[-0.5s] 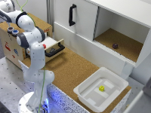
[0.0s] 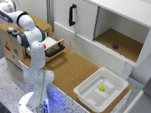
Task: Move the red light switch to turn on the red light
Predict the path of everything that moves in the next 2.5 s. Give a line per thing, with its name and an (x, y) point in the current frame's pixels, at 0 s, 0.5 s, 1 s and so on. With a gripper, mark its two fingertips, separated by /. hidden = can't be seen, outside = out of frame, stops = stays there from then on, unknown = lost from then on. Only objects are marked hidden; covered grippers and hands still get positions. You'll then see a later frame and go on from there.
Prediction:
gripper: (11, 24)/(11, 24) (11, 22)/(11, 22) (12, 18)/(11, 18) (15, 16)/(8, 19) (21, 16)/(13, 19) (32, 17)/(24, 20)

